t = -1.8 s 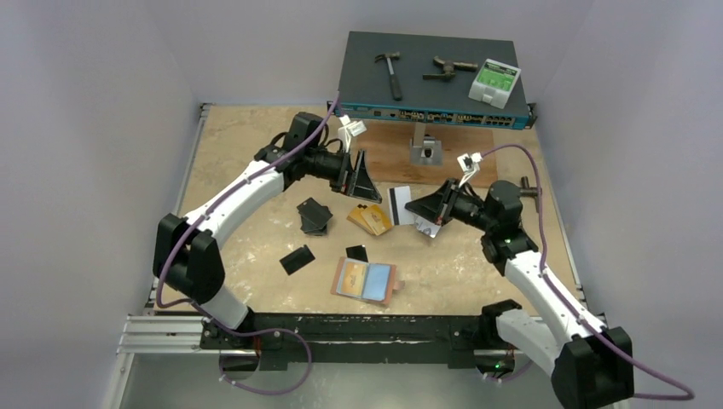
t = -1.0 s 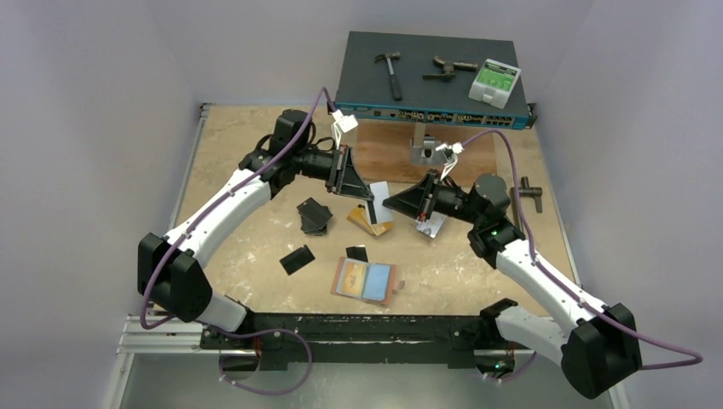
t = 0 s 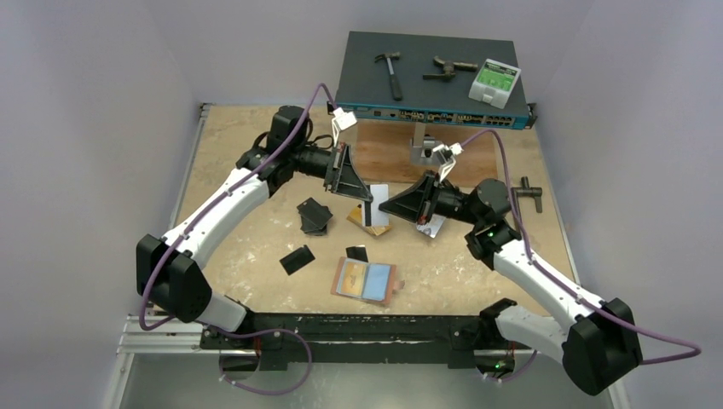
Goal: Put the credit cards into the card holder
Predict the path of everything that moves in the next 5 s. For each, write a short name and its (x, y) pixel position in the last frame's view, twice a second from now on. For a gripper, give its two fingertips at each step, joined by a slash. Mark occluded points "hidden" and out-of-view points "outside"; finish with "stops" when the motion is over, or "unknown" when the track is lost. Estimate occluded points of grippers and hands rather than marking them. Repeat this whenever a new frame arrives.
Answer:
silver credit card with black stripe: (376, 206) (378, 207) (381, 210) (383, 217) (389, 238) (394, 259) (398, 273) (398, 270) (400, 264) (405, 267) (406, 271)
robot's left gripper: (374, 197)/(374, 197) (377, 196)/(377, 196) (373, 197)/(374, 198) (358, 201)/(359, 204) (326, 241)/(325, 250) (339, 254)/(335, 262) (348, 263)/(344, 270) (357, 273)/(353, 278) stops
robot's right gripper: (379, 207)/(379, 206) (370, 212)/(370, 210) (373, 214)/(374, 213) (380, 221)/(380, 220) (383, 242)/(384, 242) (393, 274)/(394, 274) (392, 278)/(393, 278) (390, 273)/(391, 272) (393, 267)/(394, 267) (404, 274)/(406, 274) (405, 277)/(406, 277)

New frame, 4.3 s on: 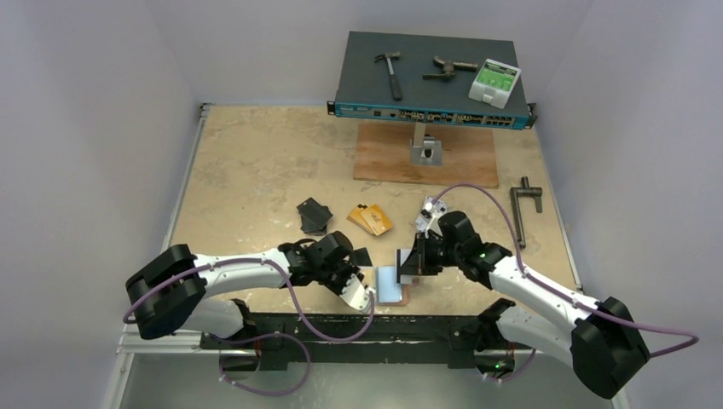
silver credit card with black stripe: (404, 266) (406, 269) (407, 273) (402, 273) (397, 273) (389, 278) (381, 283) (383, 284) (381, 272) (378, 265) (374, 259)
robot's left gripper: (351, 274)/(349, 279) (352, 273)/(349, 278) (353, 273)/(350, 278) (354, 274)/(351, 278) (355, 272)/(353, 276) (351, 244)/(350, 258) (342, 245)/(349, 262) (346, 255)/(353, 265) (362, 245)/(368, 254) (370, 244)/(376, 251) (369, 241)/(373, 247)
robot's right gripper: (399, 270)/(401, 270) (405, 275)/(407, 275) (402, 278)/(404, 278) (396, 277)/(397, 277) (391, 279)/(392, 279) (381, 280)/(383, 280) (376, 288)/(377, 288) (376, 288)/(377, 288) (376, 277)/(377, 277) (374, 268)/(375, 267) (370, 268)/(371, 268)

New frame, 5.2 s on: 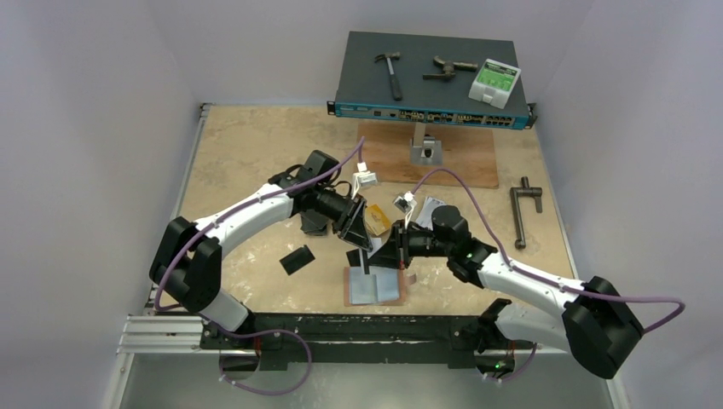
silver credit card with black stripe: (372, 256) (372, 253) (373, 250) (380, 268) (388, 285) (390, 282) (394, 276) stops
brown card holder with blue sleeves: (375, 286) (375, 286) (375, 286) (375, 286) (375, 286) (376, 285) (379, 280) (377, 280) (380, 279) (387, 279) (390, 278)
robot's left gripper: (371, 245)/(373, 248) (372, 245)/(372, 245) (372, 241)/(372, 242) (367, 232)/(370, 241) (350, 254)/(344, 278) (362, 264)/(348, 283) (368, 267)/(354, 282) (363, 271)/(346, 283) (360, 275)/(343, 284) (366, 278)/(357, 284) (368, 279)/(361, 284)
robot's right gripper: (367, 261)/(368, 260) (371, 255)/(371, 254) (377, 242)/(377, 240) (377, 251)/(377, 251) (390, 280)/(391, 280) (392, 277)/(393, 277) (396, 269)/(398, 269) (394, 268)/(395, 268) (393, 264)/(394, 264) (393, 265)/(394, 266) (401, 264)/(402, 264)

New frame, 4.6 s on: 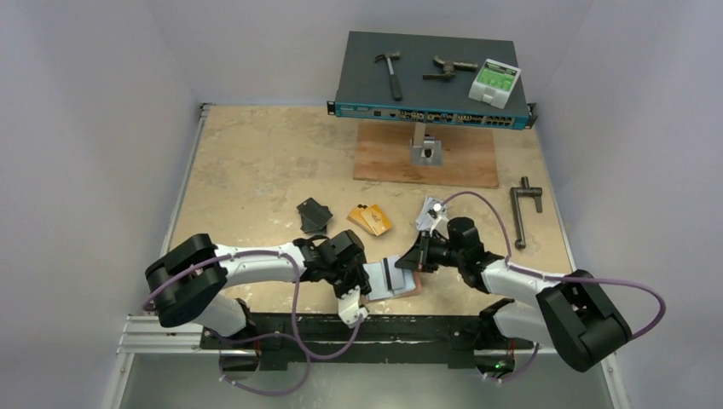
silver credit card with black stripe: (393, 273) (396, 272) (400, 272) (399, 274) (397, 278) (395, 280) (392, 281) (386, 282) (381, 282) stops
robot's right gripper: (395, 263)/(396, 263) (402, 265)/(403, 265) (404, 264)/(405, 264) (399, 267)/(401, 267) (401, 271)/(403, 271) (398, 271)/(400, 271) (393, 272)/(395, 272) (386, 274)/(403, 273) (385, 282)/(402, 280) (377, 283)/(393, 280) (371, 284)/(386, 280)

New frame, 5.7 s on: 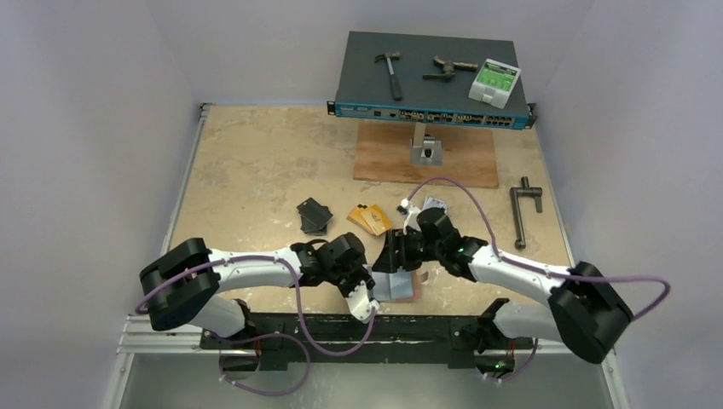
silver credit card with black stripe: (376, 282) (376, 282) (376, 282) (376, 282) (366, 263) (356, 245) hidden hidden hidden hidden hidden
brown card holder with blue sleeves: (386, 282) (387, 282) (387, 282) (387, 282) (379, 263) (371, 244) (357, 248) (347, 256) (347, 270) (349, 286) (351, 290)
robot's left gripper: (367, 272)/(362, 277) (346, 246)/(341, 255) (323, 245)/(324, 254) (328, 239)/(330, 252) (320, 242)/(325, 258) (318, 232)/(323, 246) (340, 240)/(339, 251) (337, 252)/(338, 262) (338, 266)/(340, 276) (347, 255)/(350, 266) (330, 226)/(334, 238)
robot's right gripper: (372, 268)/(387, 265) (398, 257)/(421, 260) (410, 280)/(431, 285) (398, 278)/(413, 281) (395, 265)/(396, 265) (395, 240)/(395, 238) (358, 245)/(359, 245) (345, 252)/(347, 252) (358, 278)/(359, 278) (361, 286)/(362, 287) (373, 285)/(375, 285)

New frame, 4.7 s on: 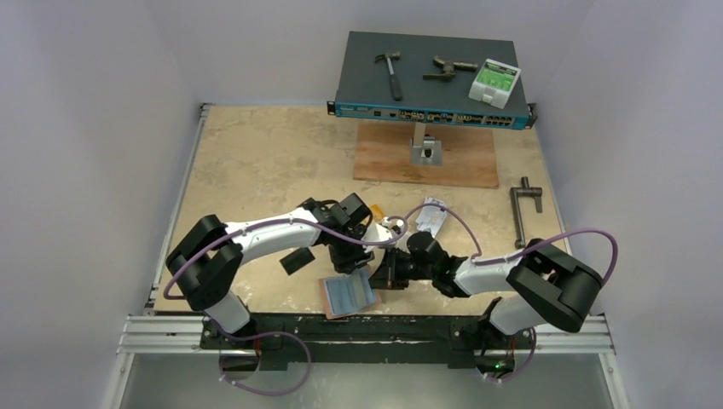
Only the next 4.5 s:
brown card holder with blue sleeves: (350, 293) (352, 288) (352, 286) (352, 288) (356, 288) (362, 287) (363, 287) (366, 288) stops
robot's left gripper: (348, 260)/(351, 272) (319, 229)/(321, 242) (320, 261)/(318, 269) (324, 275)/(322, 281) (342, 267)/(341, 273) (363, 268)/(363, 274) (361, 267)/(362, 272) (362, 283)/(361, 287) stops
robot's right gripper: (365, 285)/(367, 285) (371, 284)/(372, 285) (368, 282)/(369, 283) (368, 283)/(369, 283) (367, 283)/(368, 283) (367, 283)/(368, 283) (368, 283)/(370, 283) (372, 283)/(373, 284) (372, 279)/(382, 282) (390, 281)/(397, 284)

